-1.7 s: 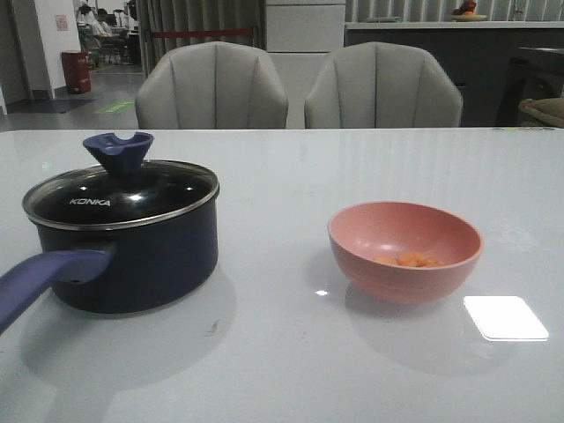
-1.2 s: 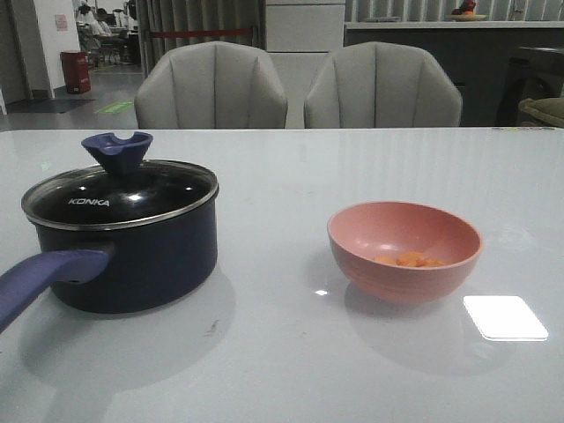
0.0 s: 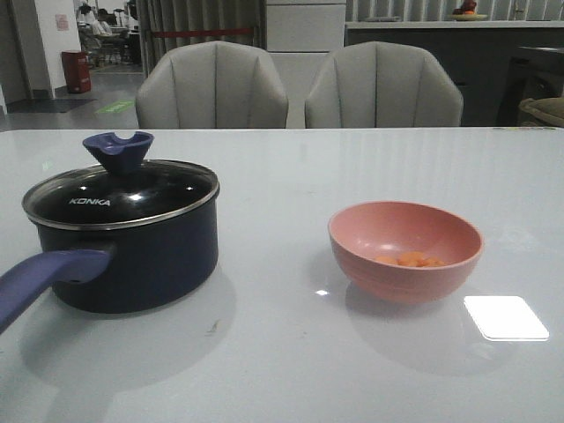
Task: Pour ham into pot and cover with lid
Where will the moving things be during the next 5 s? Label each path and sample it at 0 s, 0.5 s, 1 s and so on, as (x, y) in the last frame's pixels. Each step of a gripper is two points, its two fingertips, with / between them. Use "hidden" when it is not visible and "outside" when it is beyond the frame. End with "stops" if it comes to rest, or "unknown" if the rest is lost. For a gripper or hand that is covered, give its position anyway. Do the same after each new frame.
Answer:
glass lid with blue knob: (121, 188) (121, 188) (121, 188) (121, 188) (121, 188) (121, 188) (125, 170) (84, 140) (11, 115) hidden hidden
robot's left gripper: outside outside (42, 82)/(111, 73) (133, 133)/(197, 132) (138, 166)/(202, 165) (142, 191)/(197, 192) (146, 188)/(192, 188) (135, 135)/(182, 134) outside outside outside

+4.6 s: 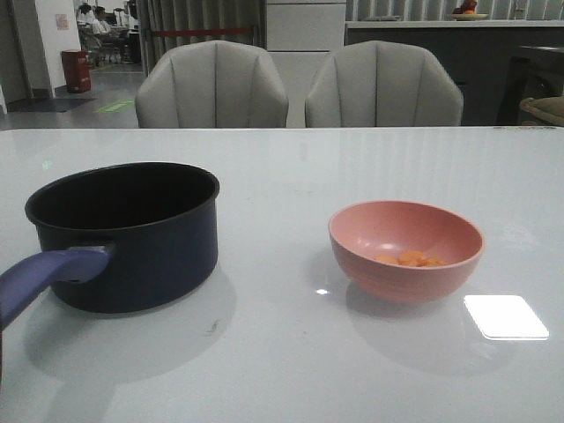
robot's right gripper: outside outside outside outside outside outside outside outside outside outside (537, 90)/outside

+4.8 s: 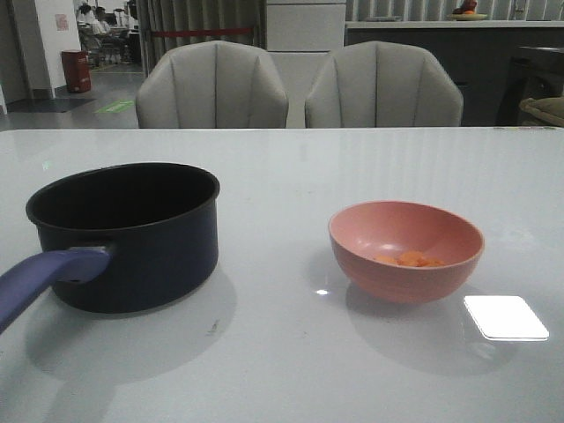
pink bowl: (405, 251) (405, 251) (405, 251) (394, 241) (240, 93) (117, 55) (98, 55) (97, 66) (125, 76) (218, 90) (393, 132)
orange ham slices: (410, 262) (410, 262) (410, 262) (398, 252) (245, 112) (123, 99) (113, 115) (121, 143) hidden hidden hidden
robot's right gripper: outside (470, 146)/(523, 153) (450, 208)/(480, 213) (442, 209)/(460, 214) (295, 55)/(313, 59) outside outside outside (210, 15)/(228, 9) (266, 31)/(283, 33) (457, 95)/(473, 96)

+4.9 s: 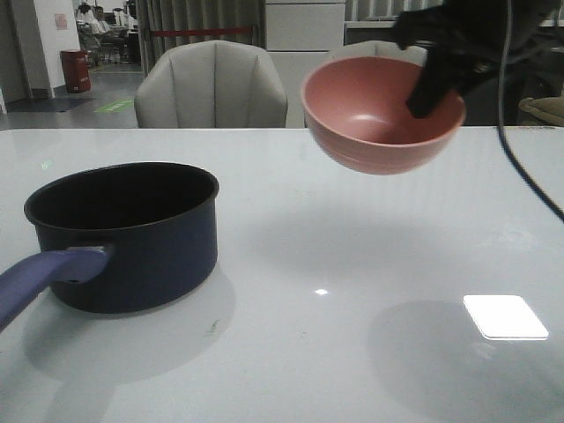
pink bowl: (382, 115) (450, 223) (450, 241) (449, 249) stops
robot's right gripper: (432, 76)/(448, 77) (489, 183)/(506, 185) (472, 195)/(509, 198) (495, 40)/(538, 44) outside outside stops

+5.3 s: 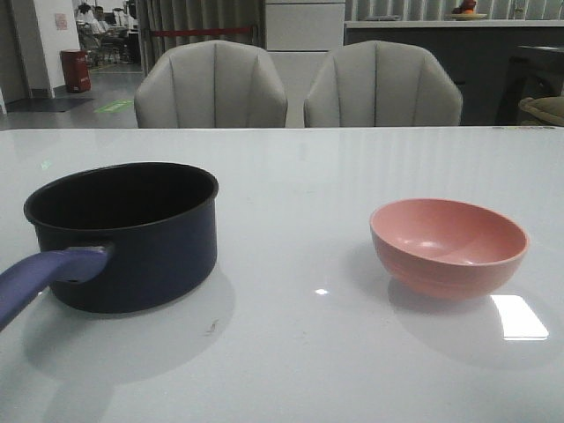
glass lid with blue knob: hidden hidden hidden hidden hidden hidden (53, 111) (111, 152) (118, 168) (120, 184) (120, 185)
robot's left gripper: outside outside outside outside outside outside (68, 108)/(115, 106) (131, 152)/(174, 153) (136, 166)/(179, 167) (140, 180)/(184, 181) (142, 139)/(192, 138)

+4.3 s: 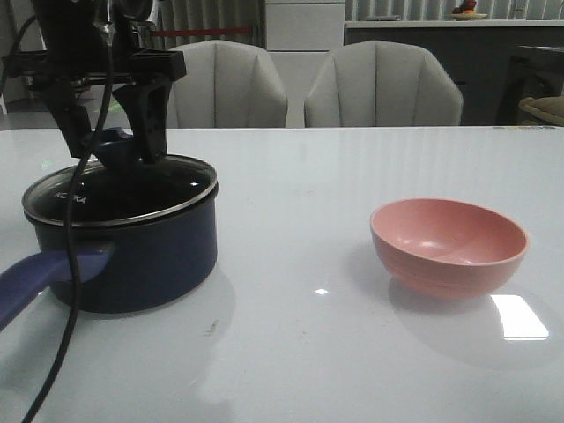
robot's left gripper: (141, 180)/(183, 181) (140, 170)/(191, 170) (81, 59)/(139, 58) outside/(19, 86) outside outside outside stops

